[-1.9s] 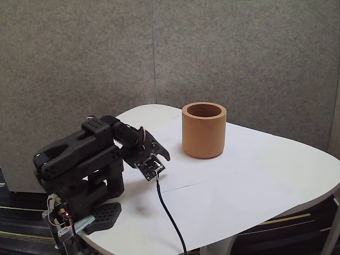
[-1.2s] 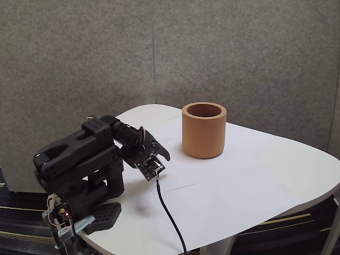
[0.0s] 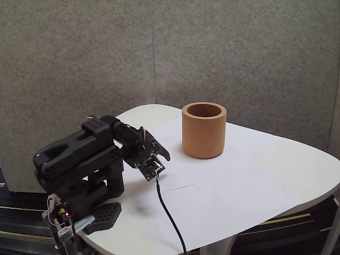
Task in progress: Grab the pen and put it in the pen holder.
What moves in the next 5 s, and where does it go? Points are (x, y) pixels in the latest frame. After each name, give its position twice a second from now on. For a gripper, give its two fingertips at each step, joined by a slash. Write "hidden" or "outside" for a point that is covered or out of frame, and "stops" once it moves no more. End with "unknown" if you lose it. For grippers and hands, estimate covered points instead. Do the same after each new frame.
gripper: (156, 173)/(164, 176) (156, 173)/(164, 176) (156, 173)/(164, 175) (156, 173)/(164, 175) (156, 173)/(164, 175) (156, 173)/(164, 175) (160, 158)/(169, 160) (173, 110)/(182, 110) (132, 96)/(141, 94) (113, 137)/(122, 136) (115, 152)/(124, 151)

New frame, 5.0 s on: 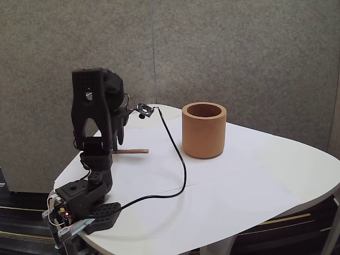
brown wooden pen: (123, 151) (123, 151) (123, 151) (123, 151) (123, 153) (123, 153) (124, 144) (129, 129) (156, 102) (185, 76) (204, 54)
gripper: (115, 152)/(124, 151) (114, 148)/(123, 147) (113, 156)/(121, 155) (111, 160)/(120, 159) (111, 159)/(111, 159) (111, 159)/(111, 159) (111, 156)/(111, 156) (118, 134)/(118, 134) (145, 105)/(145, 105) (169, 91)/(169, 91) (200, 60)/(200, 60)

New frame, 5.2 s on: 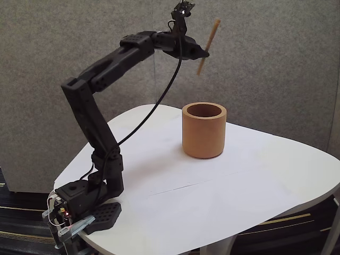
brown wooden pen: (208, 47) (210, 67) (204, 86) (203, 89) (202, 84) (198, 83) (196, 96) (196, 99) (194, 114) (193, 124) (194, 125)
gripper: (202, 59)/(202, 59) (207, 75)/(207, 75) (200, 97)/(200, 97) (201, 94)/(201, 94) (200, 92)/(200, 92) (198, 86)/(198, 86) (195, 102)/(195, 102) (195, 105)/(195, 105) (195, 105)/(195, 104) (195, 105)/(196, 101) (198, 91)/(199, 87)

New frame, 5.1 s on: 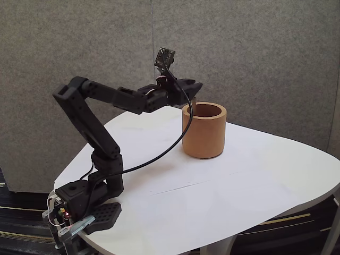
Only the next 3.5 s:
brown wooden pen: (194, 125) (204, 125) (208, 125) stops
gripper: (199, 84)/(200, 81) (201, 43)/(201, 39) (188, 88)/(191, 86) (154, 109)/(158, 108) (139, 146)/(143, 146) (135, 171)/(138, 171) (133, 176)/(137, 176) (133, 176)/(137, 176)

